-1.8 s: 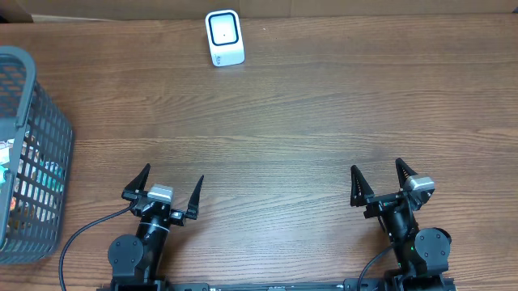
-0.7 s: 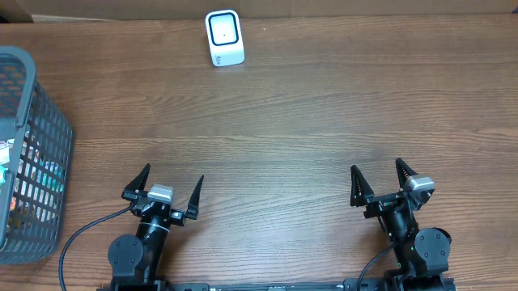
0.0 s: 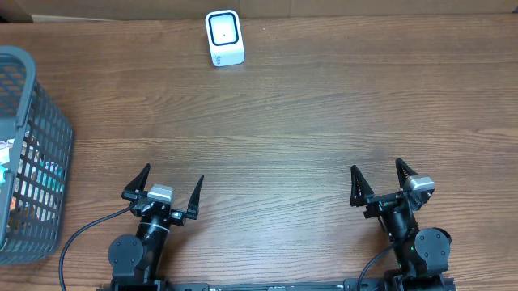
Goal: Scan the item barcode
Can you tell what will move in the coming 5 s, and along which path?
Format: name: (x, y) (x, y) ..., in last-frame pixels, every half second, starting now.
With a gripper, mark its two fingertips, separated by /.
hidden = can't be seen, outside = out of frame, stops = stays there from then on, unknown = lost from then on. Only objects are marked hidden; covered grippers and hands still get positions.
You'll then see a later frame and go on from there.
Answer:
robot's left gripper: (151, 166)/(194, 176) (151, 166)/(194, 176) (151, 166)/(194, 176) (151, 166)/(194, 176) (152, 166)/(195, 176) (154, 166)/(197, 177) (154, 166)/(197, 177) (154, 166)/(197, 177) (154, 167)/(197, 178) (150, 161)/(194, 173) (153, 134)/(196, 146)

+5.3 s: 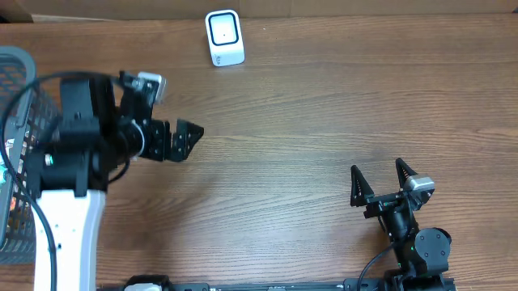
robot's left gripper: (151, 123)/(194, 131) (143, 103)/(187, 105) outside outside outside outside outside outside outside/(7, 230) outside/(5, 218) outside

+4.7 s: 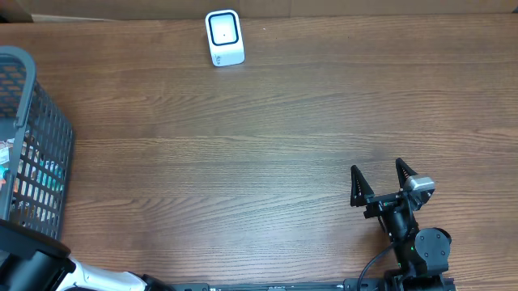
green-lidded jar: hidden hidden (70, 68) (136, 92) (175, 130) (188, 150) (191, 155) stops
robot's left gripper: outside outside (19, 64)/(46, 55) (127, 83)/(152, 81) (165, 124)/(185, 124) (179, 150)/(198, 149) (173, 150)/(209, 150) (158, 104)/(199, 104) (63, 79)/(110, 63) outside outside

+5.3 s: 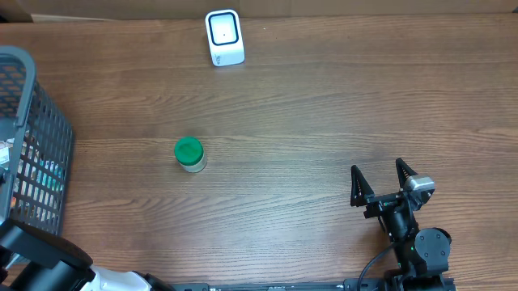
robot's left gripper: outside outside/(6, 191) (3, 208)/(14, 197) (12, 199)/(12, 199) outside outside/(15, 176) outside/(22, 177) (7, 197)/(18, 189) (14, 195)/(14, 195) outside outside

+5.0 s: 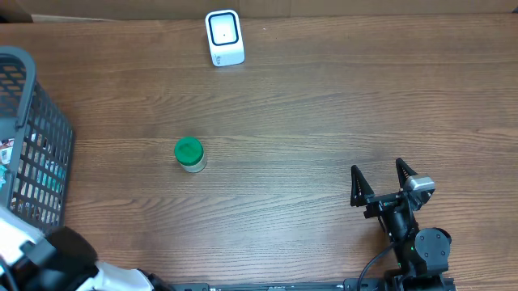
orange tissue packet: hidden hidden (219, 124) (246, 149) (248, 159) stops
robot's left gripper: outside (132, 63)/(132, 63) (234, 122)/(234, 122) (250, 146)/(253, 147) (242, 146)/(261, 151) (201, 91)/(246, 92) (32, 107)/(79, 78) outside outside/(10, 150) (22, 191)/(40, 169) (30, 188)/(45, 172)

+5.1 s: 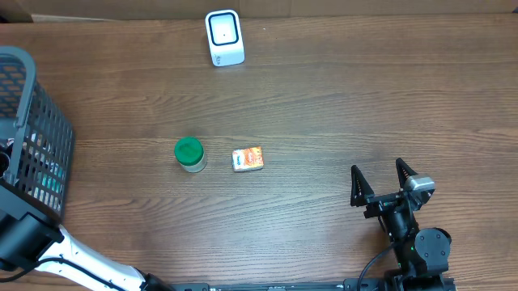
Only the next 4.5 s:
teal tissue packet: (49, 175) (49, 175) (48, 175) (20, 160) (60, 128) (158, 90) (280, 123) (281, 131) (281, 139) (282, 147)
robot's left gripper: (32, 186)/(45, 173) (43, 182)/(56, 169) (51, 176)/(51, 176) (17, 164)/(17, 163) outside (165, 81)/(165, 81) (284, 116)/(284, 116) (276, 138)/(301, 140) (247, 119)/(280, 121) (144, 63)/(191, 57)

